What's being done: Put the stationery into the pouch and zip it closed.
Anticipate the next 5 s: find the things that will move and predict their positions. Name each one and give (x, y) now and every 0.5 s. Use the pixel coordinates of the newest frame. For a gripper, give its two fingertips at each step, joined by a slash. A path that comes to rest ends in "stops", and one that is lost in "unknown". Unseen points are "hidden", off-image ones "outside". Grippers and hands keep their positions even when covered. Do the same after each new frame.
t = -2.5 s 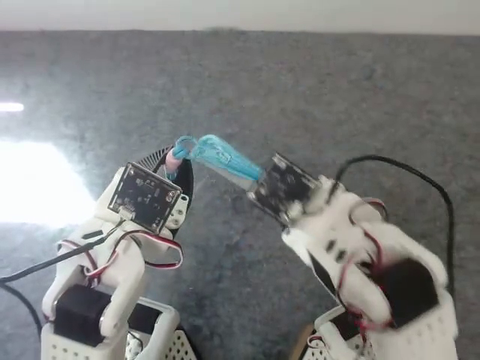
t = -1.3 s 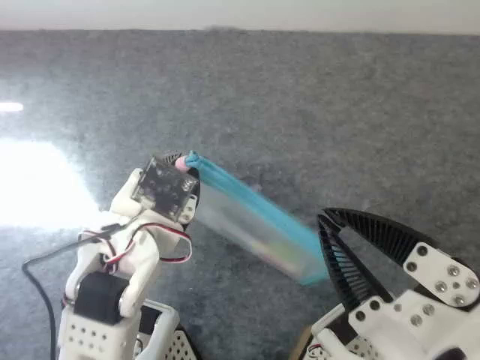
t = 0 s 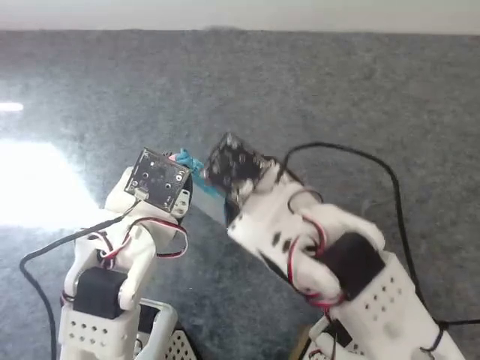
translucent pouch with blue zipper: (264, 223) (264, 223) (266, 220) (269, 215) (266, 220) (261, 226) stops
right gripper: (222, 178)/(251, 155) (211, 182)/(246, 159) (219, 178)/(243, 162) (232, 173)/(242, 166) (239, 192)/(246, 185) (254, 207)/(260, 201) (235, 197)/(242, 190) (210, 186)/(218, 179) (214, 186)/(221, 179) stops

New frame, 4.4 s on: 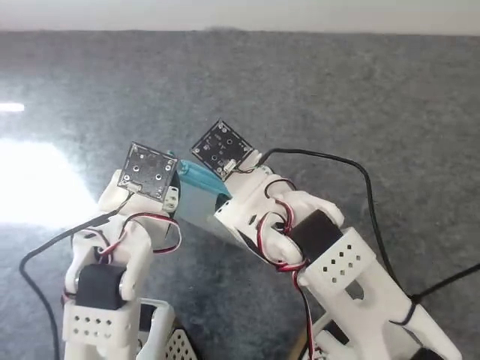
left gripper: (167, 157)/(176, 163) (170, 162)/(180, 167) (173, 167)/(181, 171) (173, 172)/(181, 176) (173, 174)/(181, 178) (173, 174)/(181, 178) (173, 174)/(181, 178) (173, 178)/(182, 182) (176, 182)/(185, 186) stops
right gripper: (217, 186)/(224, 180) (215, 187)/(222, 181) (220, 191)/(228, 185) (239, 199)/(246, 193) (235, 202)/(244, 194) (223, 203)/(235, 191) (228, 200)/(240, 190) (238, 195)/(246, 188) (245, 192)/(253, 186) stops

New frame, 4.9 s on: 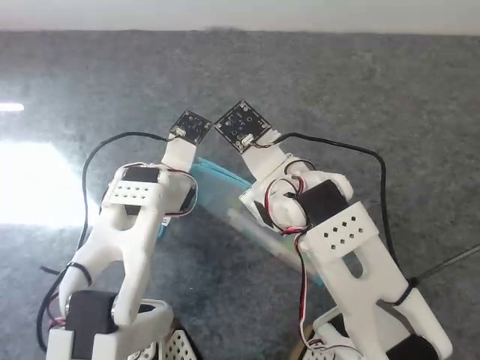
left gripper: (177, 185)/(185, 189) (174, 188)/(182, 191) (171, 190)/(179, 193) stops
right gripper: (251, 192)/(258, 186) (237, 194)/(246, 187) (224, 197)/(234, 187) (217, 199)/(229, 189) (221, 202)/(232, 192) (222, 204)/(233, 194) (220, 204)/(231, 194) (217, 204)/(229, 194) (218, 200)/(229, 189) (222, 189)/(234, 179) (219, 195)/(231, 185)

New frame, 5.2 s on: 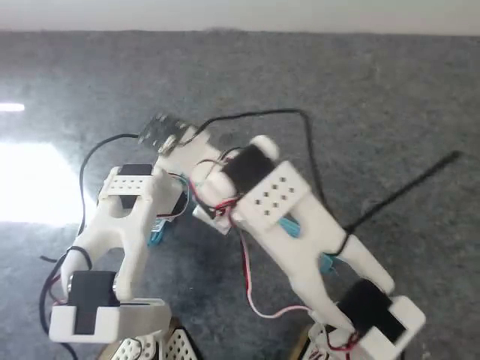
translucent pouch with blue zipper: (263, 220) (265, 217) (268, 213) (267, 211) (265, 210) (270, 211) (279, 213) (288, 220) (295, 215) (290, 215) (278, 236)
left gripper: (169, 192)/(178, 195) (170, 190)/(178, 193) (171, 188)/(179, 191) (171, 187)/(179, 190) (172, 186)/(180, 189) (173, 184)/(181, 187) (175, 182)/(183, 186) (181, 185)/(189, 189) (185, 187)/(194, 191) (178, 180)/(187, 183) (170, 181)/(179, 183)
right gripper: (215, 202)/(227, 191) (223, 192)/(236, 181) (231, 181)/(244, 171) (232, 182)/(244, 172) (229, 190)/(239, 182) (234, 189)/(242, 182) (242, 183)/(250, 177) (250, 183)/(257, 177) (256, 172)/(263, 166) (255, 150)/(262, 145) (255, 139)/(264, 133)

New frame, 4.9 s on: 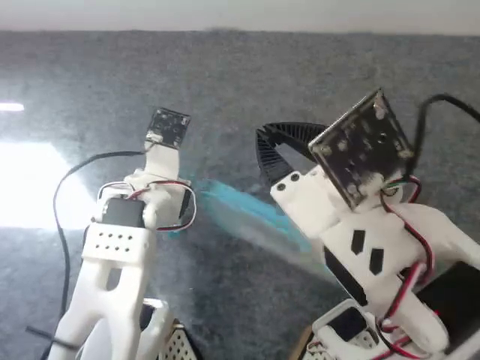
left gripper: (169, 180)/(179, 182) (172, 181)/(181, 184) (168, 178)/(177, 181) (167, 178)/(176, 181) (163, 178)/(172, 180) (163, 178)/(172, 180) (163, 179)/(172, 182) (165, 182)/(174, 184) (169, 186)/(178, 189) (171, 190)/(180, 193) (171, 190)/(180, 193)
right gripper: (257, 130)/(264, 125) (248, 175)/(267, 158) (238, 211)/(281, 165) (222, 211)/(258, 161) (212, 201)/(241, 152) (209, 192)/(230, 156) (212, 185)/(224, 167) (214, 180)/(221, 173) (216, 179)/(223, 172) (221, 169)/(228, 163) (221, 179)/(228, 172)

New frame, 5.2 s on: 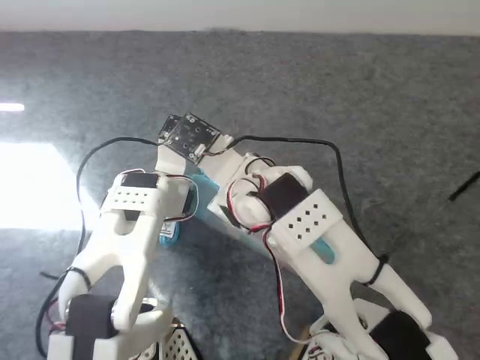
translucent pouch with blue zipper: (273, 228) (273, 225) (277, 223) (267, 234) (266, 236) (267, 229) (269, 218) (263, 209) (269, 205) (278, 203) (279, 203)
left gripper: (170, 190)/(179, 193) (170, 190)/(179, 193) (170, 187)/(179, 190) (170, 190)/(179, 193) (170, 190)/(179, 193) (171, 189)/(180, 192) (173, 188)/(181, 191) (165, 189)/(175, 192) (157, 188)/(175, 191) (145, 175)/(183, 175) (129, 164)/(183, 162)
right gripper: (218, 191)/(227, 184) (229, 191)/(237, 183) (227, 184)/(235, 178) (221, 169)/(229, 162) (220, 182)/(228, 175) (222, 181)/(230, 174) (225, 169)/(233, 163) (235, 151)/(244, 144) (245, 145)/(253, 138) (252, 145)/(260, 138) (279, 159)/(287, 152)

